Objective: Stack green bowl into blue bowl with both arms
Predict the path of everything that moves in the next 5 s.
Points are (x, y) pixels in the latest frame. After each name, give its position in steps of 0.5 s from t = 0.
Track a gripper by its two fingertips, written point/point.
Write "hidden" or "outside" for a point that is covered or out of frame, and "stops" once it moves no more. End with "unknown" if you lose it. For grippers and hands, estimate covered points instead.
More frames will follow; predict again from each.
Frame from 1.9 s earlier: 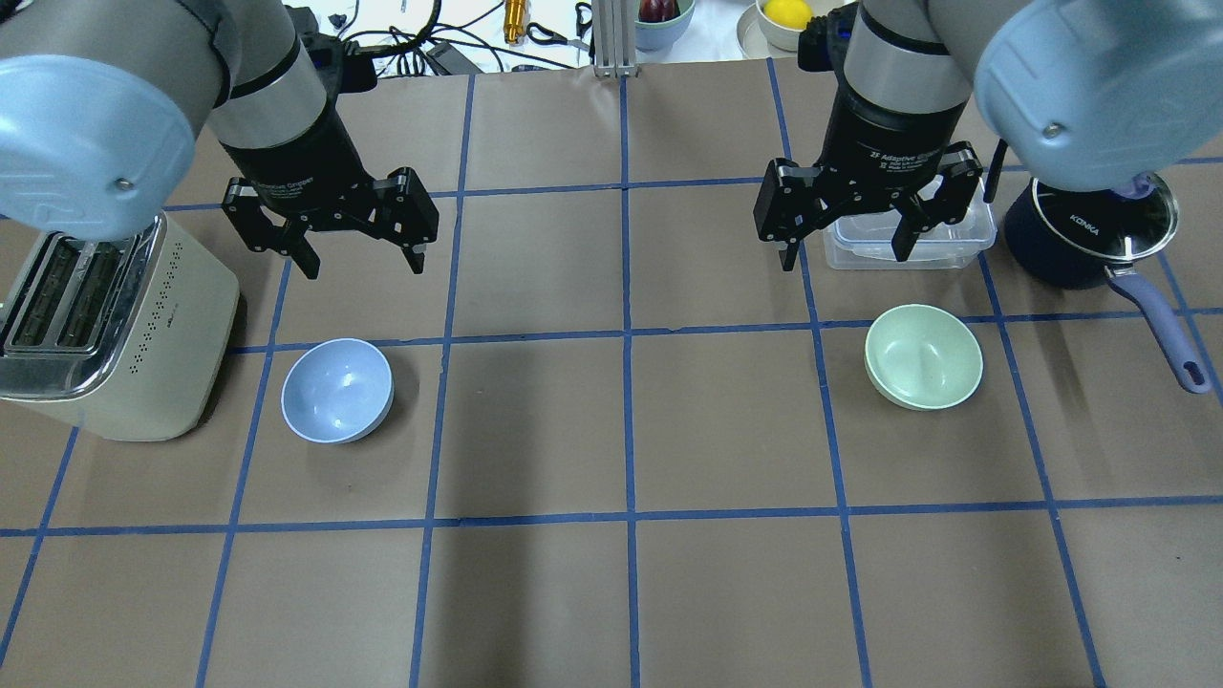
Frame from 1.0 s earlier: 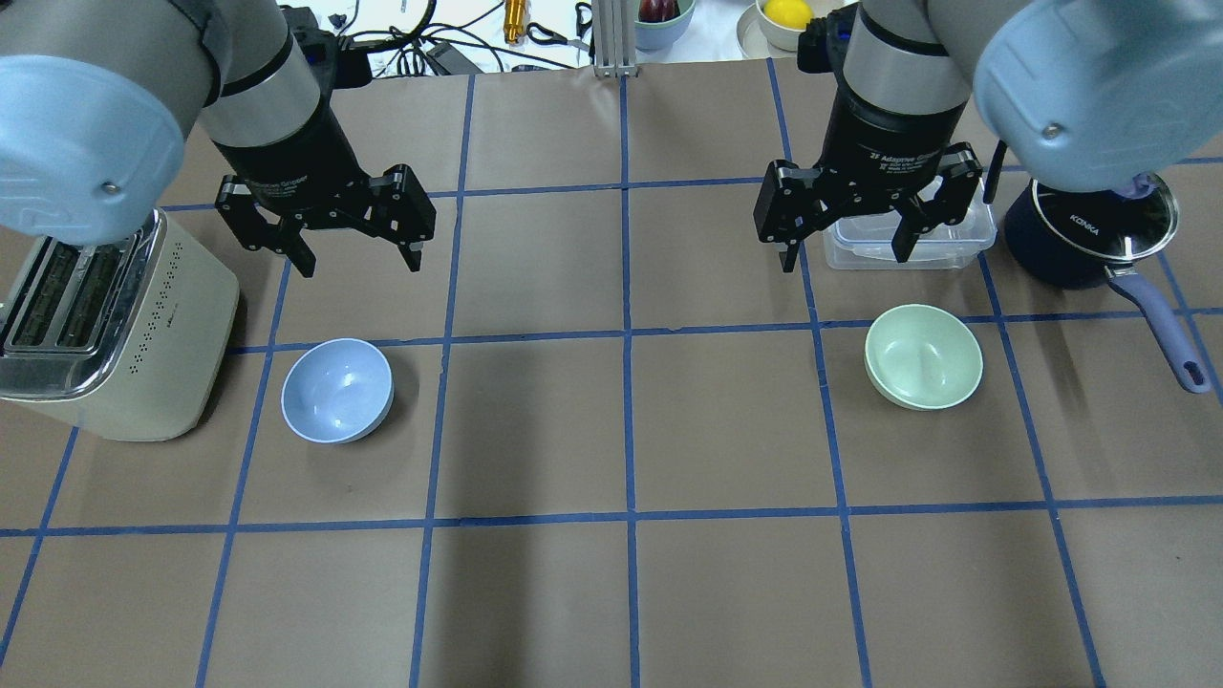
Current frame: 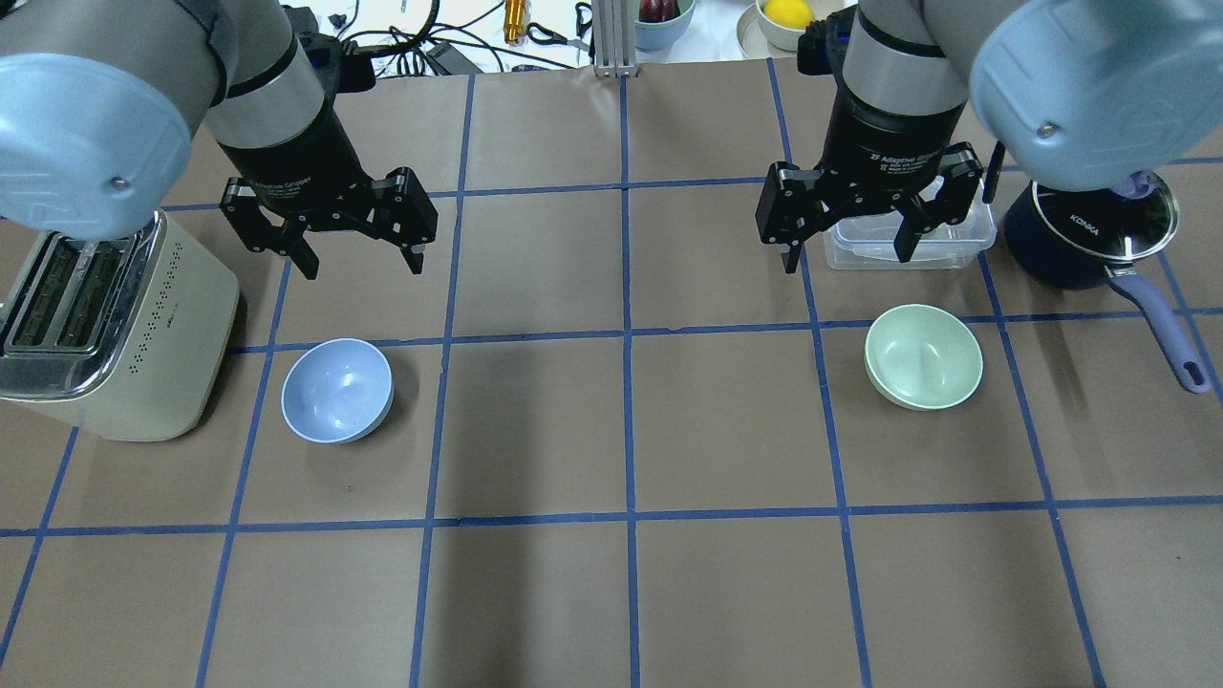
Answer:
robot's left gripper: (320, 272)/(416, 266) (315, 274)/(409, 269) (296, 298)/(383, 290) (276, 326)/(356, 321) (266, 351)/(341, 349) (265, 364)/(336, 364) (268, 355)/(339, 352) (310, 351)/(381, 342) (337, 356)/(406, 346) (356, 372)/(420, 364) (380, 376)/(400, 374)

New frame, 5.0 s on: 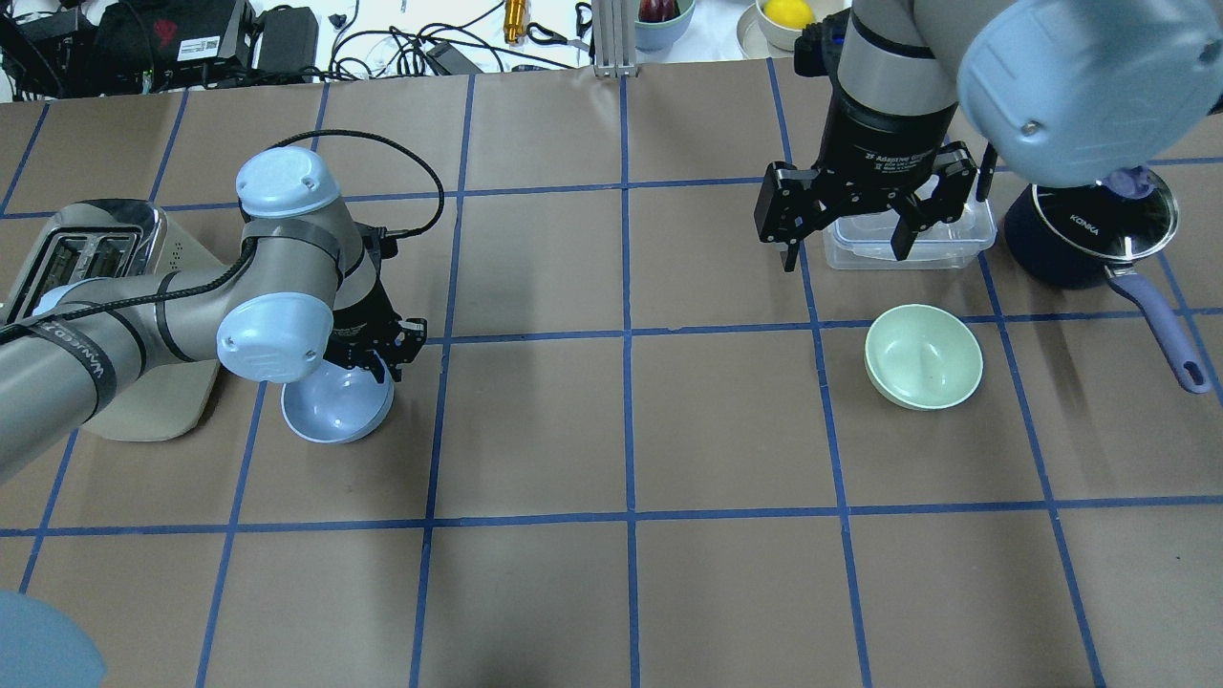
blue bowl: (338, 390) (358, 359) (463, 337) (536, 341) (586, 343) (598, 342) (610, 340) stops
robot's left gripper: (380, 376)/(400, 374) (407, 349)/(411, 349) (515, 324)/(519, 323) (603, 327)/(606, 326) (642, 328)/(646, 327) (648, 325)/(660, 322) (601, 300)/(671, 285) (501, 271)/(578, 263) (390, 248)/(469, 242) (341, 259)/(417, 256) (337, 263)/(414, 260)
robot's right gripper: (791, 262)/(892, 252) (795, 262)/(897, 252) (834, 253)/(937, 238) (900, 233)/(1005, 215) (913, 231)/(1017, 211) (914, 229)/(1018, 210) (907, 232)/(1011, 214) (890, 242)/(988, 227) (861, 293)/(951, 287) (852, 346)/(933, 341) (850, 364)/(926, 356)

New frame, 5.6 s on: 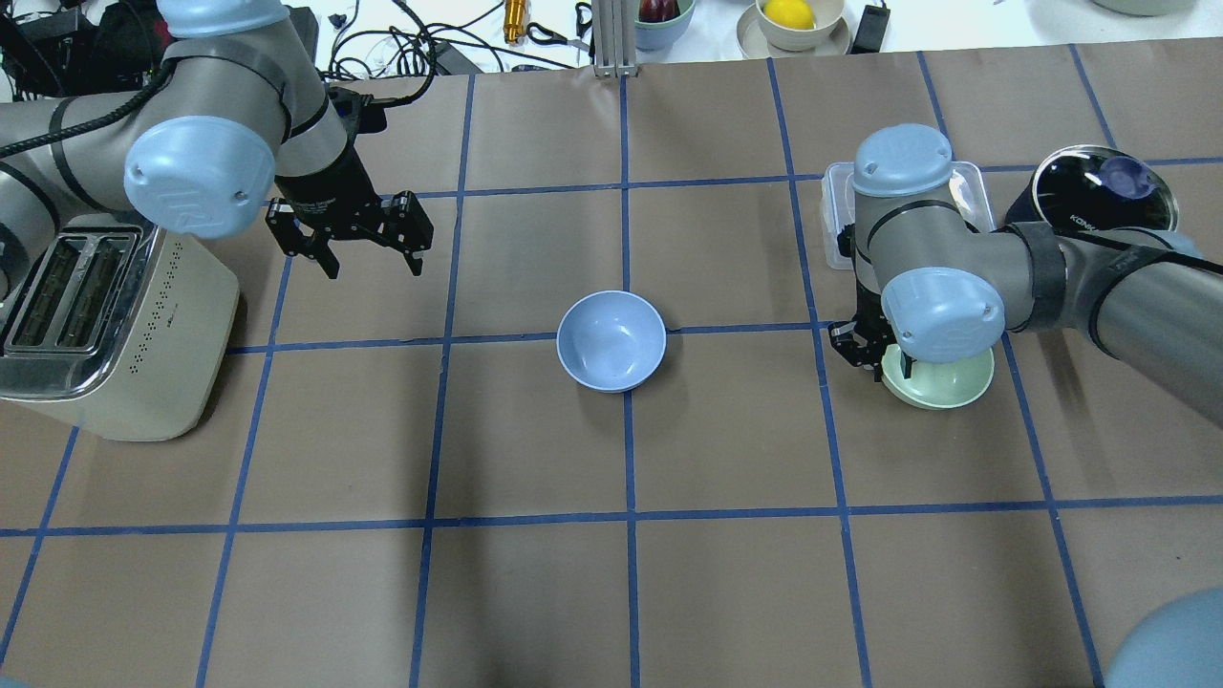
green bowl: (936, 357) (957, 341) (912, 284) (804, 271) (700, 296) (642, 304) (620, 306) (615, 315) (612, 326) stops
robot's left gripper: (340, 272)/(416, 269) (334, 267)/(411, 264) (327, 261)/(405, 258) (313, 255)/(393, 251) (313, 258)/(393, 253) (314, 266)/(394, 260) (315, 266)/(394, 261) (315, 267)/(394, 262) (314, 266)/(394, 261) (315, 256)/(397, 250) (365, 268)/(452, 269)
robot's right gripper: (877, 372)/(908, 368) (900, 352)/(903, 352) (857, 280)/(860, 279) (730, 275)/(733, 274) (632, 297)/(635, 297) (580, 314)/(583, 314) (565, 305)/(569, 305) (560, 311)/(564, 311) (543, 313)/(591, 312) (578, 262)/(659, 256) (688, 210)/(778, 196)

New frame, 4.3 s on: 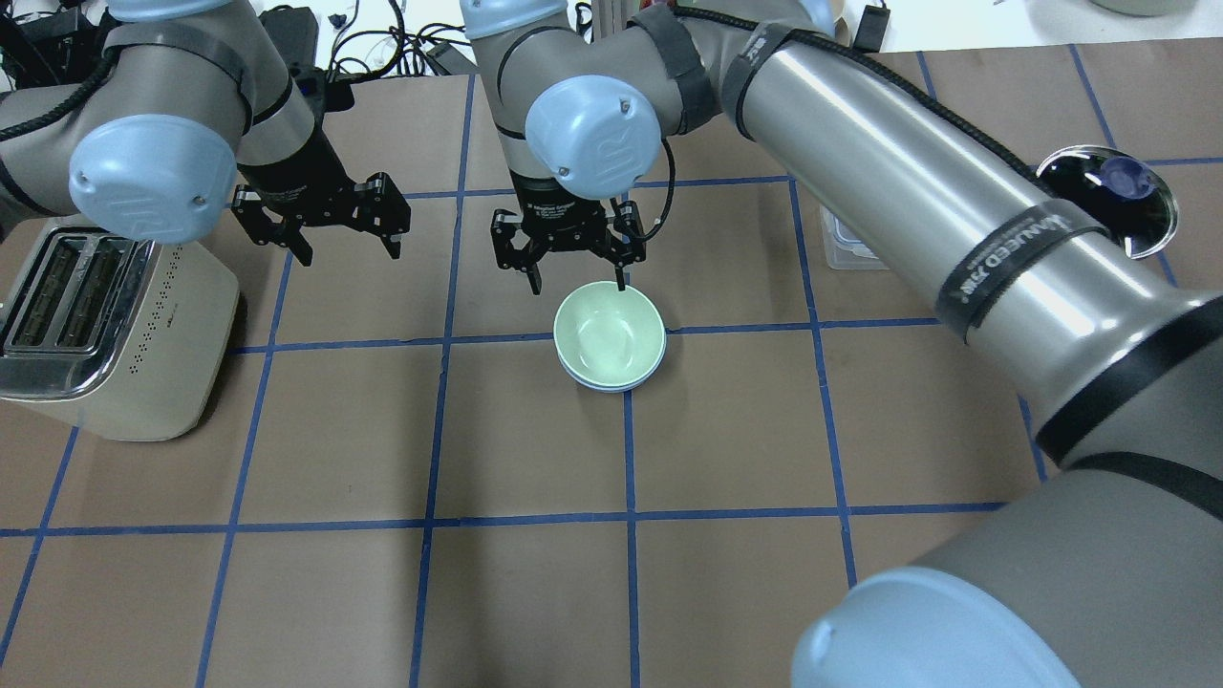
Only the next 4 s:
robot's left gripper: (314, 258)/(394, 252) (337, 259)/(423, 260) (377, 285)/(467, 289) (349, 293)/(445, 304) (328, 285)/(422, 296) (328, 280)/(423, 289) (329, 278)/(424, 287) (337, 276)/(432, 282) (343, 277)/(439, 275)
robot's right gripper: (546, 286)/(623, 283) (646, 224)/(734, 213) (722, 209)/(811, 193) (753, 224)/(847, 211) (792, 223)/(892, 214) (802, 238)/(907, 236) (807, 268)/(913, 267) (815, 267)/(923, 265) (817, 265)/(925, 262)

